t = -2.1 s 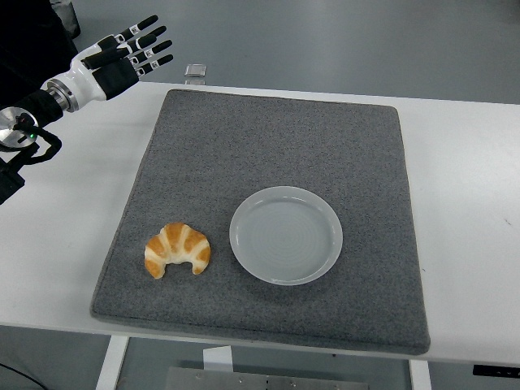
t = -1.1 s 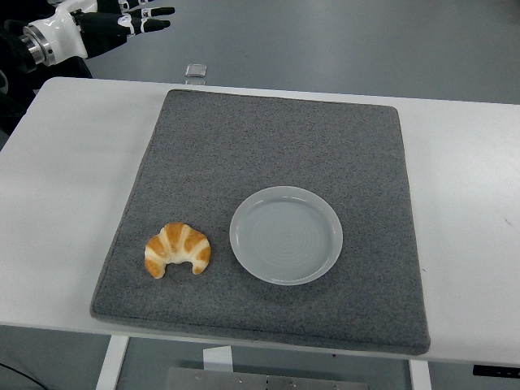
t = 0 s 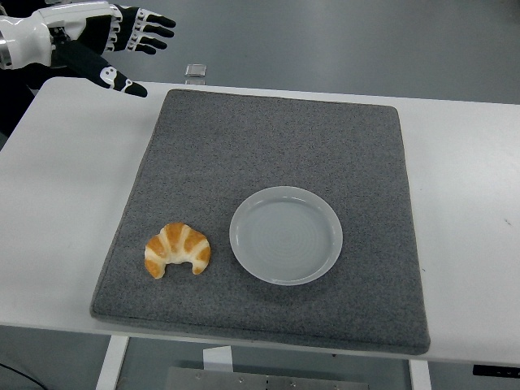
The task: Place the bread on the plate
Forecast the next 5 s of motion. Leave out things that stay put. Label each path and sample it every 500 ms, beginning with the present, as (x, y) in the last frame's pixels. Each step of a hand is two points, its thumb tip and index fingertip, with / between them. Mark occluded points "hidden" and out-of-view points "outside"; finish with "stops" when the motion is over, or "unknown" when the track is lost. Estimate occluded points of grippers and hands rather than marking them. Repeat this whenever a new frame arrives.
croissant: (177, 248) (177, 248) (177, 248) (177, 248) (178, 250) (177, 247) (176, 240) (173, 236) (166, 235) (173, 206) (173, 132)
black and white robot hand: (146, 93)/(175, 24) (161, 168)/(196, 103) (172, 223)/(211, 162) (184, 254)/(226, 195) (190, 266)/(226, 208) (185, 269)/(223, 214) (190, 257)/(216, 228) (188, 250)/(213, 232) (178, 248)/(200, 239) (185, 218)/(206, 210) (188, 145)/(210, 135)

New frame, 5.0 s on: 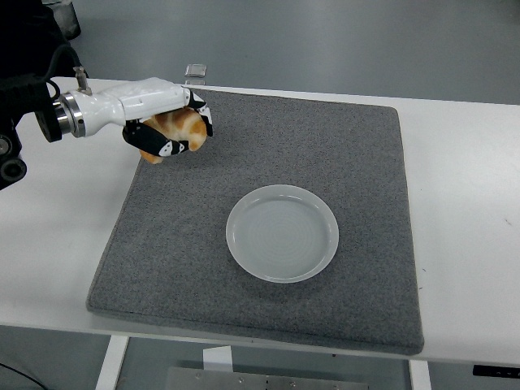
croissant: (173, 132) (186, 79) (267, 102) (269, 141) (273, 202) (274, 219) stops
black and white robot hand: (188, 145)/(210, 135) (201, 96)/(227, 87) (281, 123)/(310, 119) (284, 161)/(309, 158) (284, 216)/(306, 215) (285, 232)/(305, 230) (284, 237)/(313, 228) (284, 233)/(327, 203) (284, 215)/(334, 156) (260, 123)/(292, 44) (214, 52)/(228, 4)

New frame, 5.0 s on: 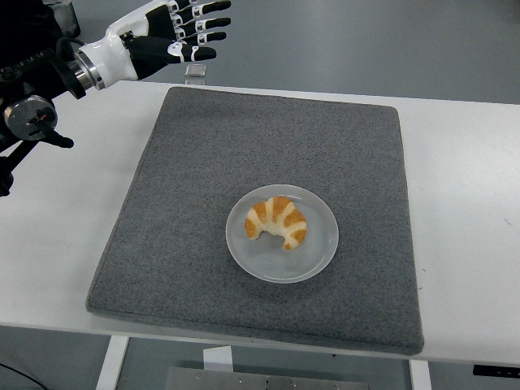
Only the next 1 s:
black and white robot hand: (215, 54)/(230, 4) (178, 20)/(188, 3) (156, 9)/(168, 0)

